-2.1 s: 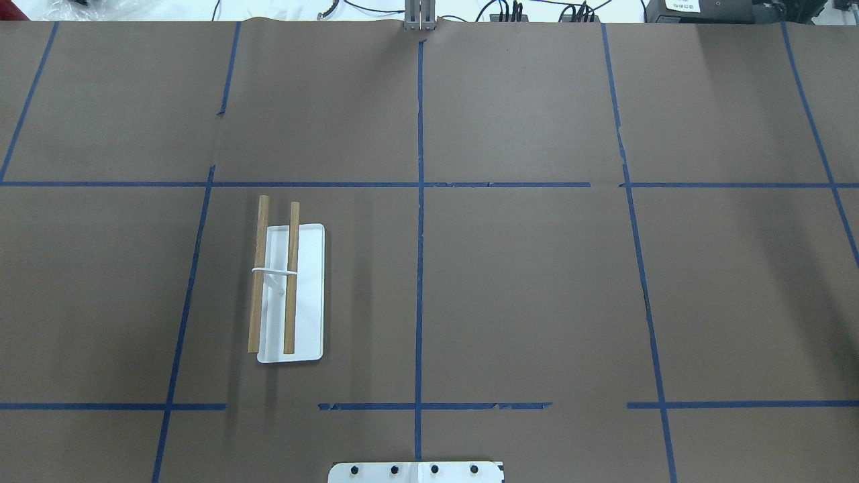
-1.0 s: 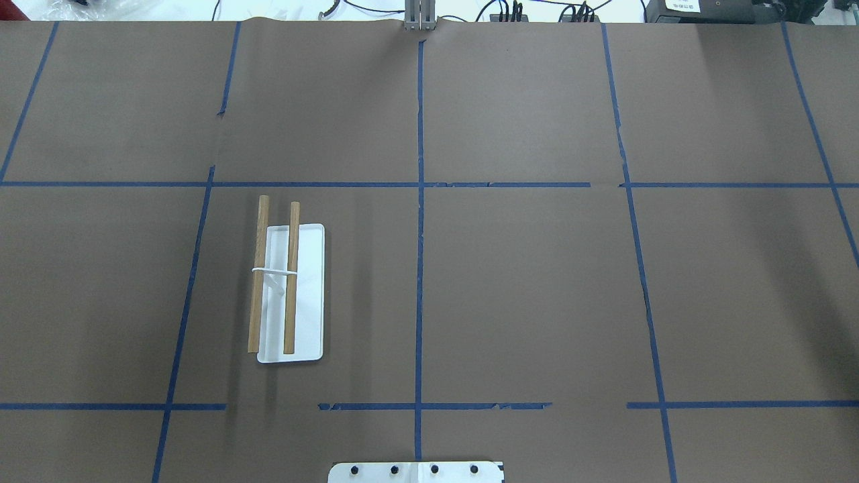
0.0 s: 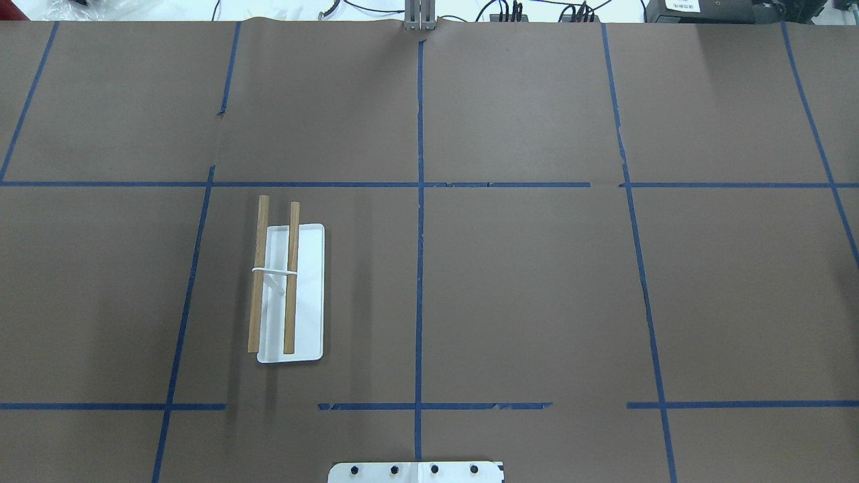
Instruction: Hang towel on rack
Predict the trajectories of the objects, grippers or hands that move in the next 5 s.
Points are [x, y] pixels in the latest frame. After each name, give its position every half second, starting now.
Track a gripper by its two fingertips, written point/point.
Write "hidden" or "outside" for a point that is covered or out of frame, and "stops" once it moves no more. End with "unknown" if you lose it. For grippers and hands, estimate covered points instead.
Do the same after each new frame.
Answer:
purple towel: hidden hidden hidden hidden hidden [832, 263] [715, 224] [541, 210] [476, 216] [453, 230] [435, 240]
robot's left gripper: outside outside outside outside outside outside outside [136, 121]/[180, 90] [271, 145]/[317, 99] [359, 157]/[403, 106] [403, 190]/[445, 142]
robot's right gripper: outside outside outside outside outside outside [741, 161]/[742, 161] [560, 142]/[561, 142] [474, 154]/[474, 154] [451, 167]/[452, 167] [429, 182]/[430, 183]

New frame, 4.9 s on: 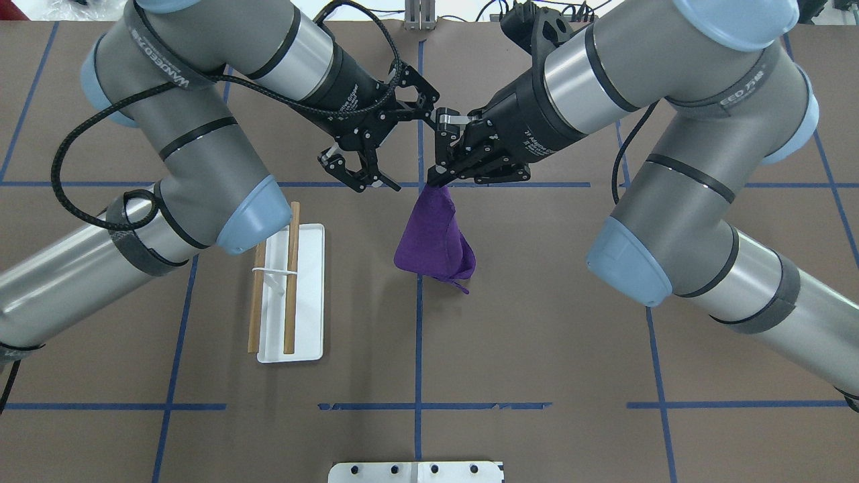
purple towel: [435, 240] [437, 239] [438, 238] [435, 237] [402, 247] [306, 246] [269, 248] [255, 248] [268, 252] [289, 252] [294, 252]
robot's left gripper: [397, 184]/[439, 135] [423, 199]/[452, 167] [440, 187]/[441, 185] [439, 187]/[440, 185] [381, 211]/[383, 209] [281, 211]/[282, 210] [204, 223]/[205, 223] [182, 229]/[183, 229] [177, 232]/[179, 231] [137, 225]/[175, 221] [31, 172]/[73, 179]
robot's right gripper: [433, 180]/[434, 180] [426, 185]/[427, 185] [429, 186]/[430, 187] [431, 168]/[463, 182] [509, 136]/[561, 166] [548, 135]/[598, 163] [554, 138]/[603, 165] [564, 138]/[613, 164] [578, 137]/[626, 162] [622, 133]/[669, 156] [741, 151]/[787, 163]

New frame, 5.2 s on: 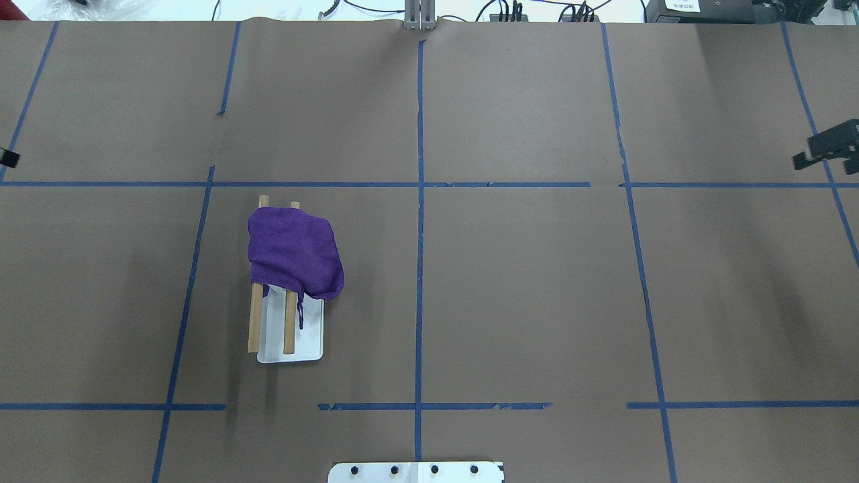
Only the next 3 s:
robot's left gripper: outside/[22, 164] outside outside outside outside outside outside
robot's right gripper: [794, 163]/[841, 168] outside outside outside outside stops

